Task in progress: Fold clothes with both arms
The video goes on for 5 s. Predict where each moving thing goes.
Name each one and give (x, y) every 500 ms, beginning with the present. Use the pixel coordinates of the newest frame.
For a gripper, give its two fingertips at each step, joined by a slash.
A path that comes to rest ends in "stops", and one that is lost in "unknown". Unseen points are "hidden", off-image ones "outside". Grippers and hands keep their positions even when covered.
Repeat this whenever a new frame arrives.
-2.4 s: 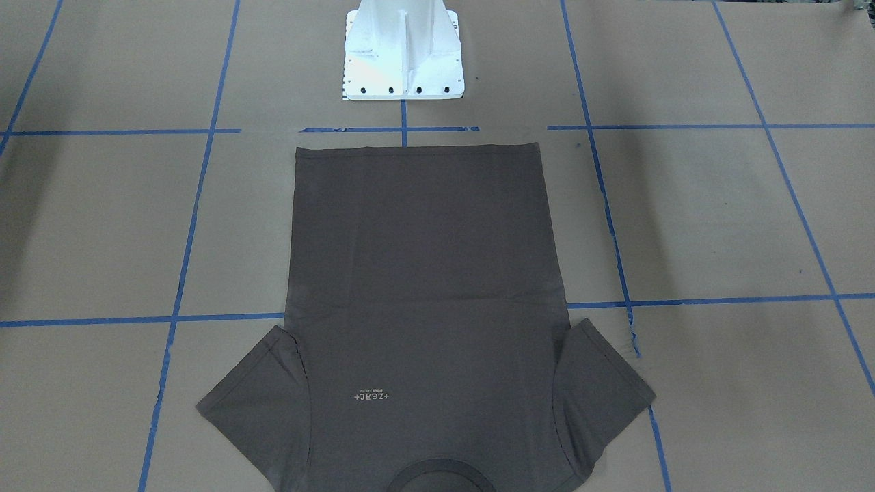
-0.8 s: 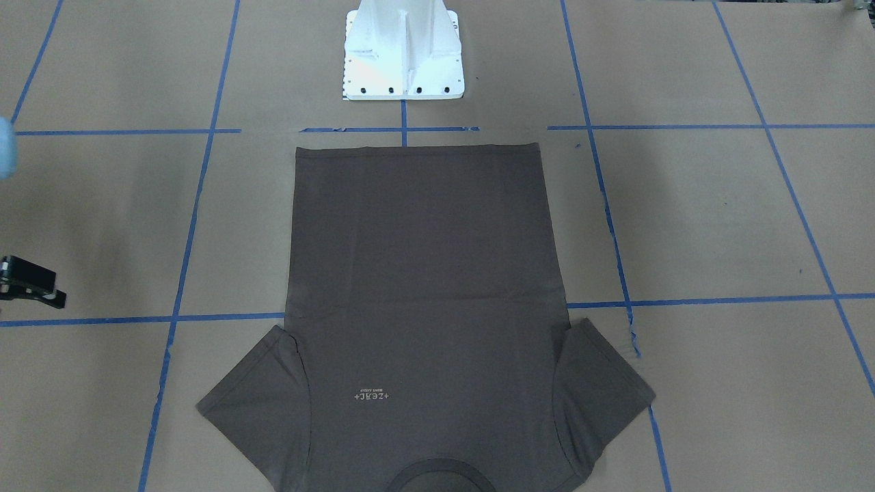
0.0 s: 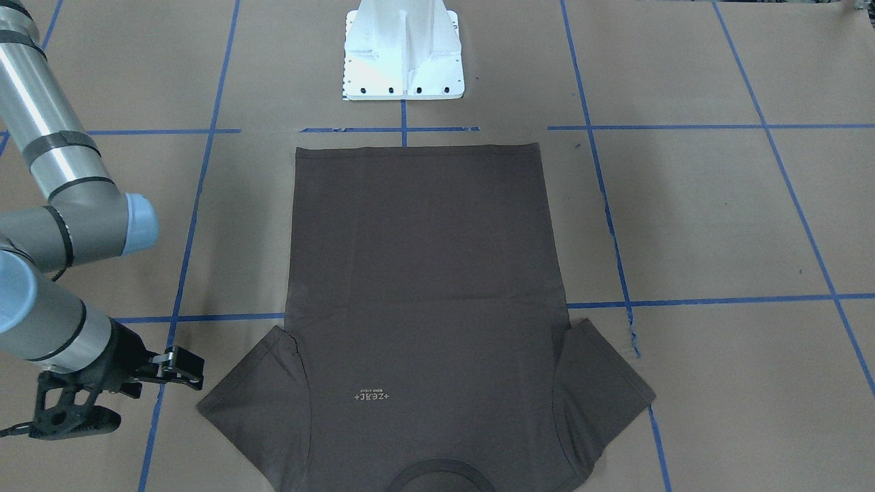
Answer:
robot's right gripper: (221, 390)/(166, 397) (232, 394)/(178, 401) (236, 398)/(181, 404) (233, 399)/(182, 404) (216, 403)/(211, 404) (219, 405)/(219, 405) (230, 404)/(196, 408) (234, 404)/(180, 409) (223, 408)/(195, 410) (226, 411)/(209, 413) (233, 414)/(231, 414)

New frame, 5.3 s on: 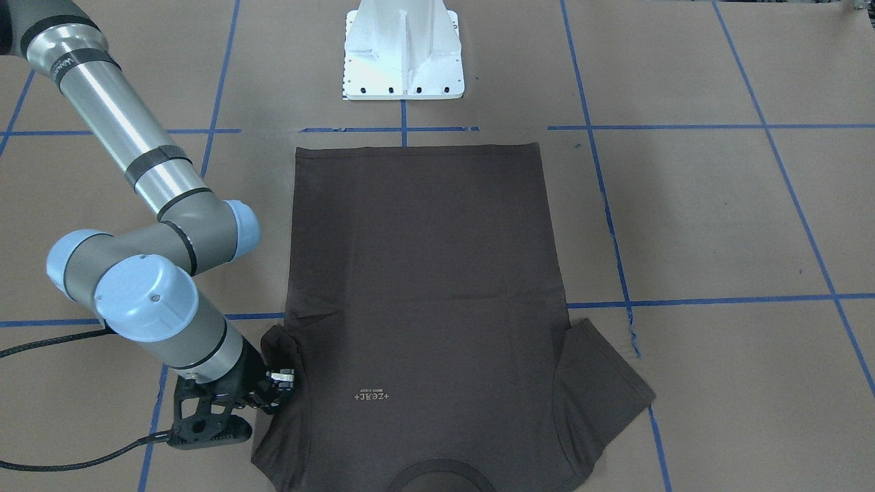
robot's left gripper: outside outside outside outside/(861, 269) (769, 328)/(713, 322) (692, 374)/(640, 376) (678, 390)/(628, 393) (672, 393)/(626, 396) (666, 392)/(623, 395) (658, 394)/(628, 396) (644, 394)/(628, 395)
robot's right gripper: (273, 410)/(271, 411) (362, 393)/(360, 394) (386, 385)/(378, 387) (381, 369)/(328, 375) (326, 305)/(265, 303) (277, 262)/(213, 264) stops

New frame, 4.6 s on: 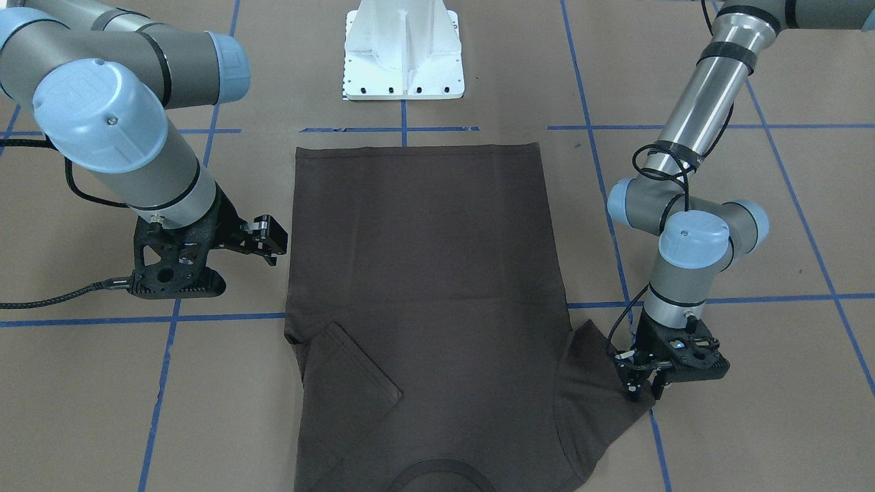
robot's left gripper: (655, 394)/(630, 396) (638, 394)/(624, 395) (590, 388)/(588, 388) (511, 394)/(510, 395) (485, 384)/(469, 387) (512, 307)/(469, 303) (558, 234)/(516, 228) (575, 192)/(531, 191) (574, 175)/(529, 174) stops
robot's right gripper: (273, 261)/(209, 263) (273, 260)/(208, 262) (271, 260)/(207, 262) (267, 262)/(204, 265) (261, 267)/(199, 272) (269, 245)/(210, 248) (300, 184)/(247, 184) (307, 156)/(260, 155) (321, 149)/(277, 147) (318, 157)/(276, 154) (318, 158)/(278, 155)

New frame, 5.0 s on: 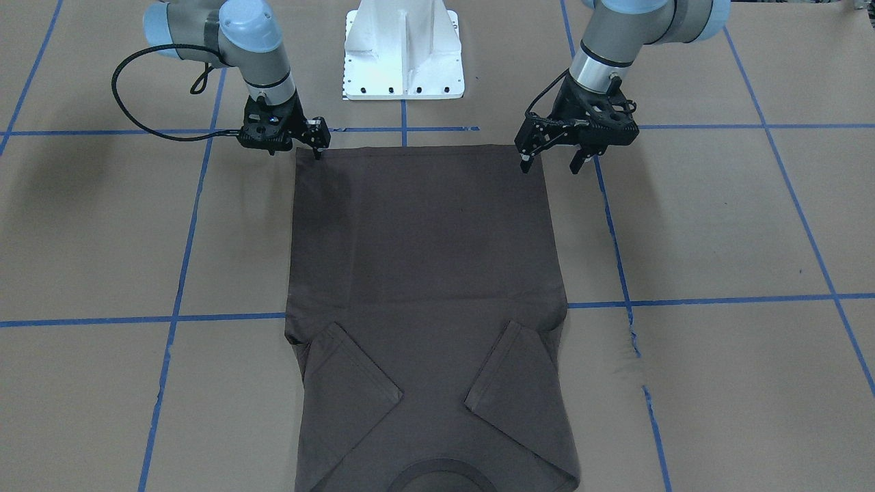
robot's left gripper: (570, 173)/(525, 172) (569, 173)/(524, 171) (565, 173)/(520, 171) (546, 159)/(505, 163) (542, 144)/(505, 155) (553, 146)/(517, 159) (544, 139)/(510, 152) stops
robot's right gripper: (318, 158)/(278, 155) (309, 159)/(296, 158) (304, 158)/(303, 158) stops

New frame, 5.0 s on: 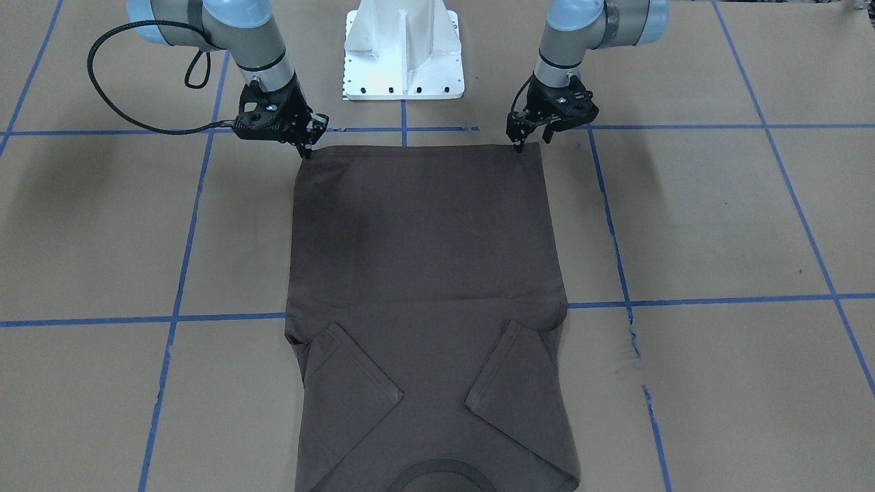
dark brown T-shirt: (428, 323) (428, 323) (428, 323) (424, 314) (419, 302) (414, 278) (409, 251) (408, 256) (409, 280) (410, 301) (412, 305)
robot's left gripper: (543, 143)/(517, 151) (542, 145)/(519, 152) (531, 149)/(529, 150) (529, 144)/(528, 144) (525, 120)/(524, 120) (519, 54)/(518, 54) (516, 50)/(515, 50) (529, 131)/(528, 131) (546, 197)/(545, 197) (569, 277)/(568, 277) (573, 308)/(572, 309)
robot's right gripper: (308, 157)/(307, 157) (309, 156)/(308, 156) (309, 155)/(308, 155) (310, 149)/(308, 149) (297, 110)/(296, 110) (278, 58)/(277, 58) (263, 94)/(262, 94) (271, 164)/(270, 164) (271, 234)/(270, 234) (254, 307)/(253, 307) (265, 336)/(264, 336)

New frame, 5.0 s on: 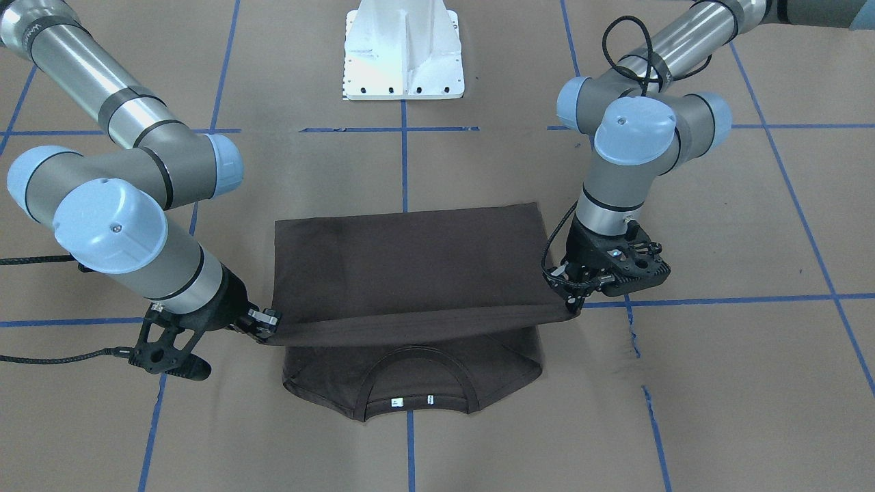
robot's left gripper: (574, 308)/(572, 308) (572, 321)/(571, 321) (572, 327)/(570, 327) (566, 328)/(565, 328) (578, 323)/(546, 331) (577, 299)/(526, 309) (561, 275)/(510, 283) (553, 269)/(502, 277) stops
robot's right gripper: (264, 336)/(263, 335) (267, 353)/(265, 352) (264, 356)/(262, 356) (269, 354)/(268, 354) (285, 350)/(264, 346) (302, 294)/(252, 287) (304, 252)/(257, 247) (307, 245)/(262, 240) (303, 246)/(270, 242) (286, 243)/(285, 243) (272, 194)/(271, 194)

